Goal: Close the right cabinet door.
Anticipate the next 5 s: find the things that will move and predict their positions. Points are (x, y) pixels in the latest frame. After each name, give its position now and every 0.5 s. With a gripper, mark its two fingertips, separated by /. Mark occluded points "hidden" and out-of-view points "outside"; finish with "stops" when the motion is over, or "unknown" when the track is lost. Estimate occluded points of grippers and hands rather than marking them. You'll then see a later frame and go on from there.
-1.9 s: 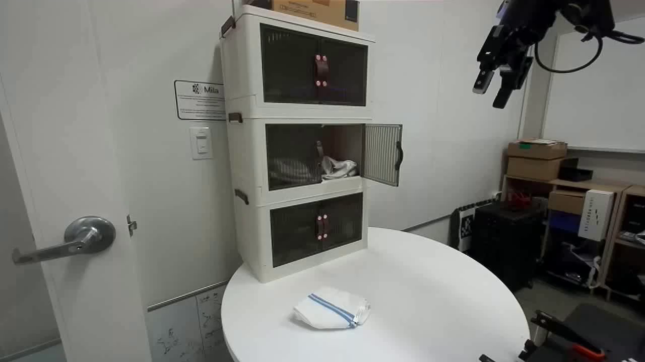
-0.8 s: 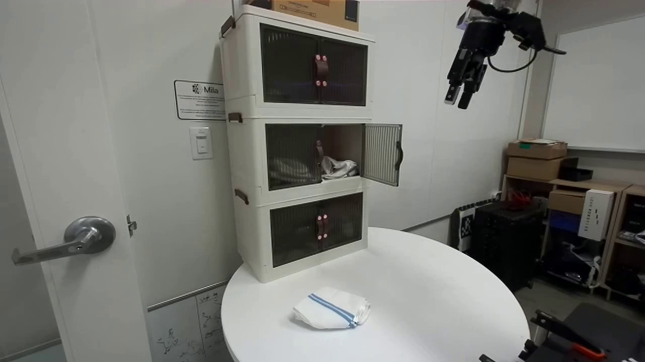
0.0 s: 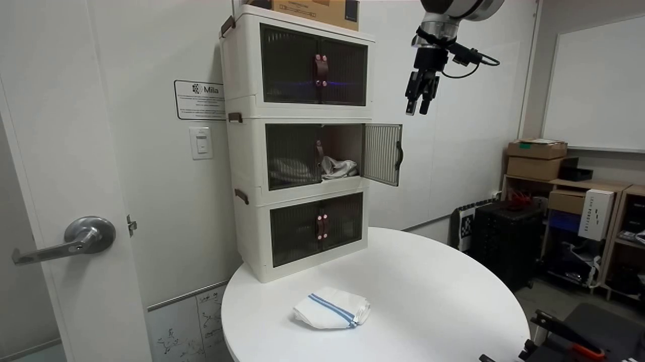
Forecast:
dark translucent cabinet door: (382, 154) (382, 154) (377, 154) (371, 155) (366, 155) (364, 155) (362, 155) stops
gripper: (423, 114)/(410, 116) (414, 125)/(401, 129) (403, 140)/(394, 146) (393, 137)/(385, 144) (374, 126)/(366, 131) (361, 129)/(354, 128) (395, 112)/(395, 101) (415, 100)/(416, 96) (394, 128)/(393, 131) (375, 157)/(373, 165) (361, 166)/(358, 176)

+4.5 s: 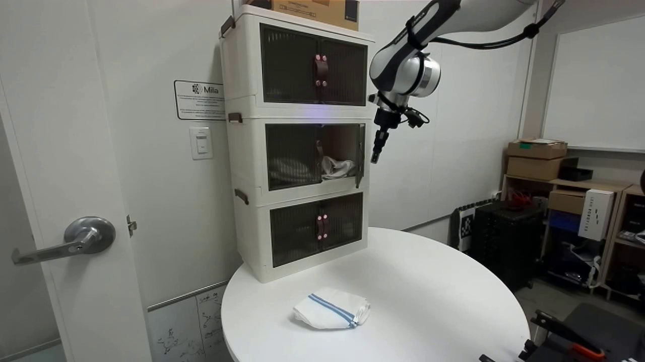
dark translucent cabinet door: (361, 155) (357, 155) (354, 154) (351, 154) (349, 153) (347, 153) stops
gripper: (377, 156)/(374, 163) (362, 166)/(359, 176) (354, 167)/(347, 176) (351, 164)/(342, 173) (349, 162)/(338, 170) (346, 160)/(335, 168) (344, 159)/(334, 168) (346, 151)/(332, 160) (345, 149)/(330, 156) (346, 153)/(330, 160) (365, 179)/(352, 183)

